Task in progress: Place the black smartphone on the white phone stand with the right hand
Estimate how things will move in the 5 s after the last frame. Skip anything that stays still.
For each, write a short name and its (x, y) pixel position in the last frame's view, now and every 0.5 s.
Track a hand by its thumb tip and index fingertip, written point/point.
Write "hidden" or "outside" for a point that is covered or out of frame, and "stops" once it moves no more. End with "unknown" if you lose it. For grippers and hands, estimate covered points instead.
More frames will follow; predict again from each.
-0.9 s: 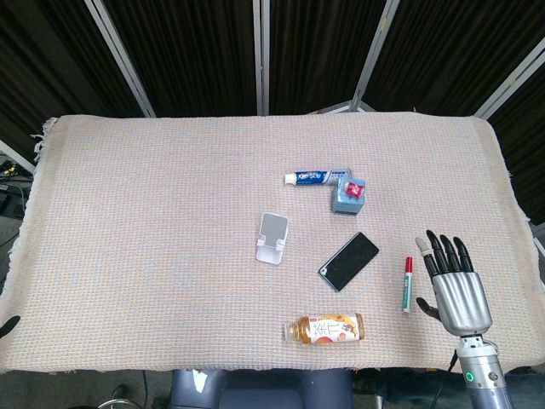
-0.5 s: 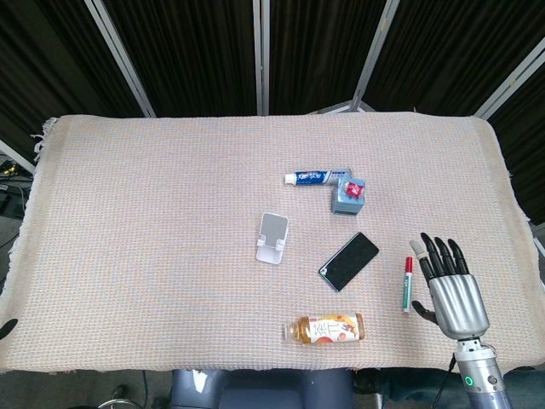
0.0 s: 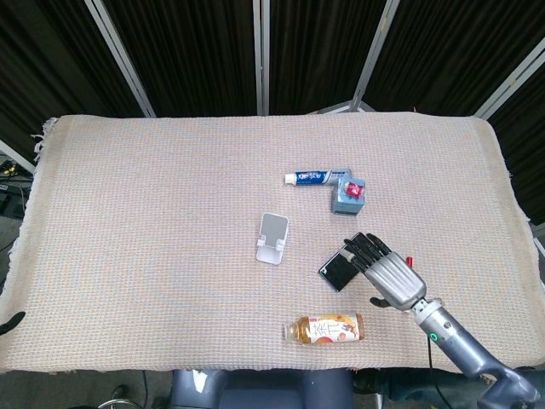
black smartphone: (348, 262) (348, 262) (348, 261) (346, 261) (348, 238) (320, 214) (288, 216) (271, 218) stops
right robot hand: (371, 300)/(341, 251) (349, 276)/(326, 259) (347, 274)/(320, 261) (347, 273)/(320, 265) (353, 253)/(319, 251) (334, 224)/(298, 228) (303, 223)/(271, 226) (288, 223)/(256, 224) (292, 225)/(258, 225) (290, 224)/(255, 225) (290, 226)/(266, 218)
left robot hand: (24, 314)/(0, 260) (29, 309)/(4, 246) (30, 307)/(5, 244) (32, 306)/(9, 244) (32, 307)/(9, 244) (32, 306)/(7, 243) (25, 305)/(3, 248) (22, 305)/(0, 249) (24, 305)/(0, 248) stops

